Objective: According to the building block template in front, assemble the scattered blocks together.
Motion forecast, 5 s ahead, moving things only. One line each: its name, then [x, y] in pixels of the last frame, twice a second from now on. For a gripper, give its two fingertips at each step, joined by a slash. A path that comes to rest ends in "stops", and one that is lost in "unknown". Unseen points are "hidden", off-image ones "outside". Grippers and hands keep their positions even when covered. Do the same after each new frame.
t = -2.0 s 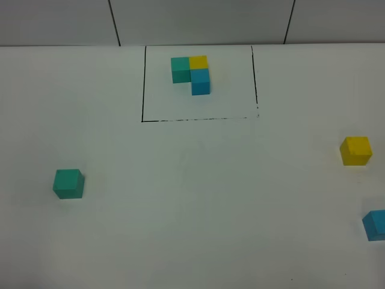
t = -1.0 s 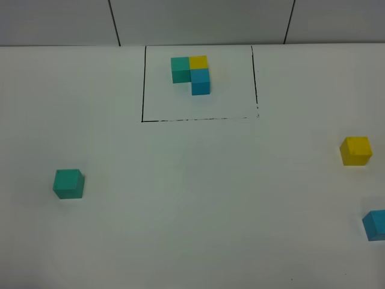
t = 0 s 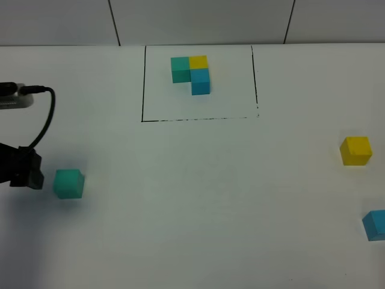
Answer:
green cube: [69, 184] [69, 184] [69, 184] [69, 184] [71, 180] [81, 165] [91, 150] [119, 140] [169, 134] [202, 131] [202, 131]
left gripper: [38, 187]/[0, 190] [58, 189]/[13, 191] [76, 190]/[26, 193] [85, 190]/[38, 193] [89, 184]/[46, 187] [96, 170]/[62, 168] [103, 156]/[79, 148] [126, 148]/[112, 134] [171, 147]/[166, 129] [200, 146]/[201, 125] [201, 147]/[201, 125]

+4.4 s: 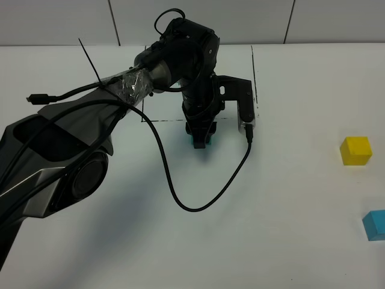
left gripper: [200, 146]/[201, 125] [201, 147]/[201, 125] [195, 135]/[193, 116] [179, 107]/[171, 92] [163, 78]/[150, 69] [111, 84]/[94, 79] [35, 113]/[14, 111] outside outside outside outside

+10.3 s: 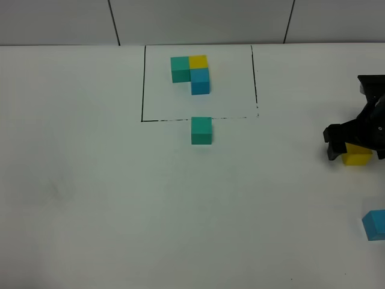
yellow cube: [356, 151] [357, 151] [329, 145] [276, 133] [233, 124] [228, 125] [230, 130] [230, 131] [228, 132] [224, 132] [223, 132]
right gripper: [331, 158]/[381, 157] [342, 161]/[377, 161] [322, 156]/[341, 151] [278, 147]/[285, 133] [243, 139]/[240, 118] [236, 140]/[234, 119] [237, 145]/[236, 124] [236, 146]/[236, 125] [234, 147]/[234, 126] [231, 149]/[231, 127] [230, 148]/[230, 127]

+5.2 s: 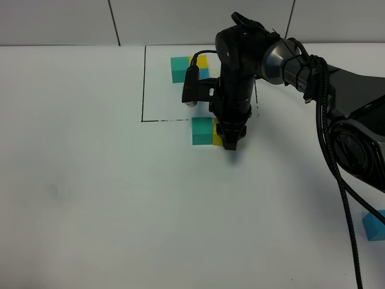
blue cube: [378, 225] [378, 225] [378, 225] [378, 225] [378, 225] [378, 225] [378, 225] [378, 225] [378, 225] [378, 225] [368, 219]
right gripper: [230, 148]/[230, 126] [229, 148]/[229, 126] [228, 149]/[229, 127] [231, 149]/[230, 127] [234, 149]/[232, 123] [255, 137]/[253, 116] [318, 155]/[332, 147] [365, 201]/[384, 199] [367, 224]/[384, 222] [361, 232]/[384, 230] [349, 230]/[376, 228]

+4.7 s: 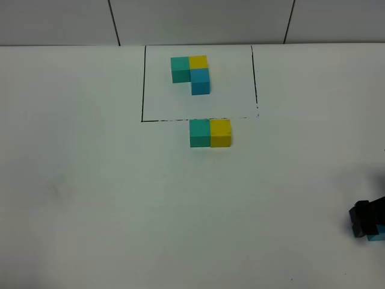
blue cube: [378, 225] [358, 213] [337, 200] [287, 180] [241, 164] [228, 160] [226, 159] [224, 157] [222, 155] [222, 153] [221, 151]
right gripper: [358, 235]/[384, 233] [340, 225]/[368, 223] [321, 212]/[350, 211] [272, 192]/[301, 191] [227, 176]/[255, 175] [215, 172]/[242, 172] [213, 172]/[239, 171] [211, 171]/[236, 170] [209, 168]/[235, 167] [209, 166]/[234, 165] [209, 165]/[234, 163]

